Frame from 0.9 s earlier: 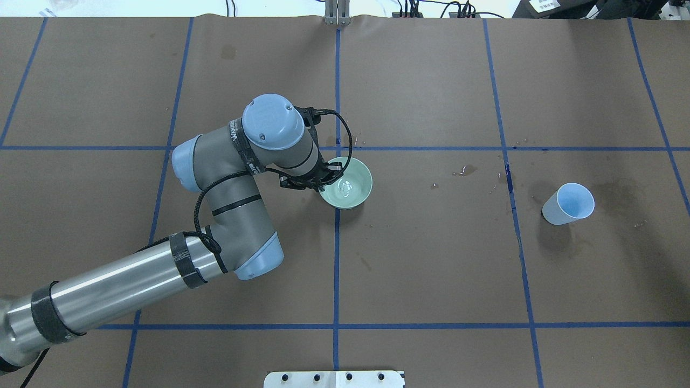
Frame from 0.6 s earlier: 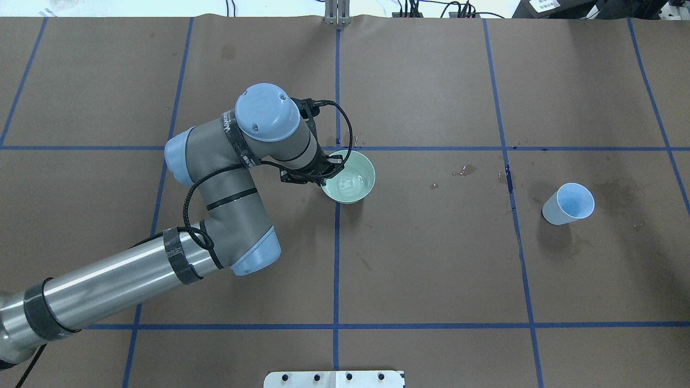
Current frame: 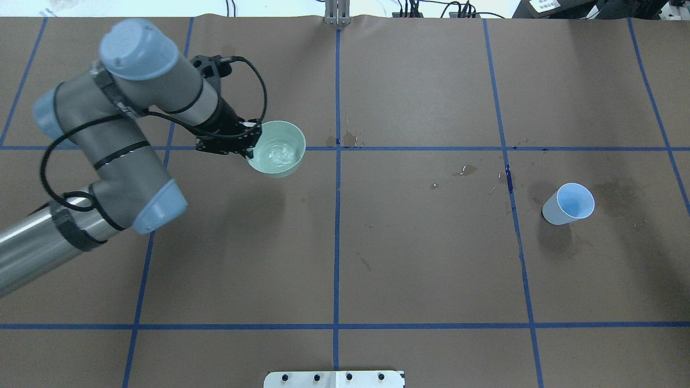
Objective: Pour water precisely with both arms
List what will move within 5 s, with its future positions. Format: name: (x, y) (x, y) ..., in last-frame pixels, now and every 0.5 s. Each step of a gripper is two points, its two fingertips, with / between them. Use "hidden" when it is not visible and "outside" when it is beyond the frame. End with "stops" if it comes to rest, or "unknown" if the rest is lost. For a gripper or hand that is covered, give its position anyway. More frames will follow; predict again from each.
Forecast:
pale green bowl: (276, 149) (154, 153) (73, 182) (32, 205) (27, 210) stops
robot's left gripper: (252, 154)/(253, 154) (131, 152)/(131, 152) (46, 181)/(47, 181) (3, 203)/(3, 203) outside outside/(6, 205) outside/(13, 165) outside outside outside outside

